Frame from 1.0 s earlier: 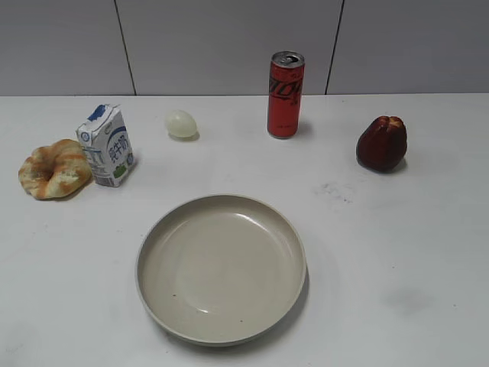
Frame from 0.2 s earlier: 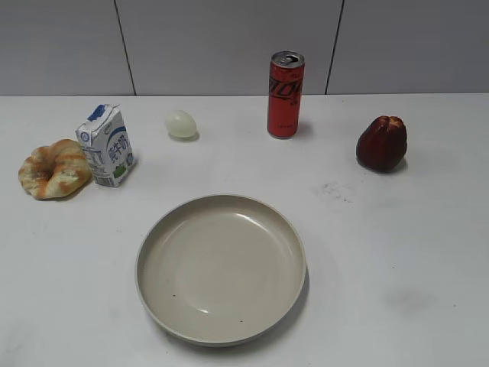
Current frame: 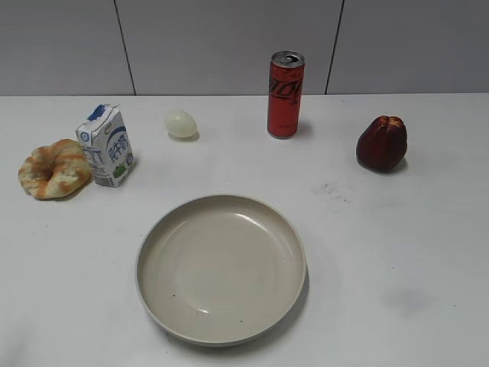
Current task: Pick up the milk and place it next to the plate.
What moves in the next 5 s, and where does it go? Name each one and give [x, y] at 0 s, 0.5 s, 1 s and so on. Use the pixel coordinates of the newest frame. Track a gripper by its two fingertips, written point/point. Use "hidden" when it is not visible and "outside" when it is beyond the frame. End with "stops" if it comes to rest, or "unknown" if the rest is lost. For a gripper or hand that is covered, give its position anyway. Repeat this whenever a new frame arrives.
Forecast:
white and blue milk carton: [106, 146] [106, 146] [106, 146] [106, 146] [106, 144] [144, 125] [186, 134] [215, 161] [214, 166] stops
robot's left gripper: outside outside [61, 112]/[101, 120] [85, 142]/[119, 150] [96, 150]/[113, 154] [112, 128]/[129, 133] [181, 132]/[190, 144] [208, 158]/[211, 172] [209, 154]/[214, 177] [167, 60]/[181, 85] [1, 91]/[38, 94]

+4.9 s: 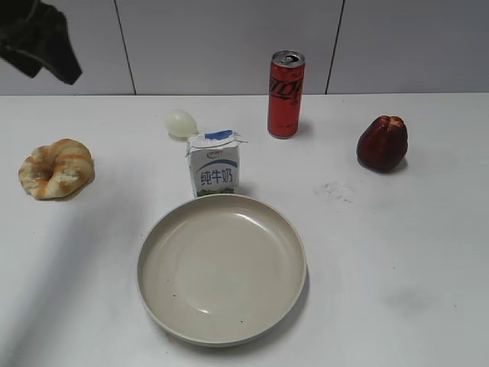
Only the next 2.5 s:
robot's left gripper: [36, 71]/[69, 78] outside outside stops

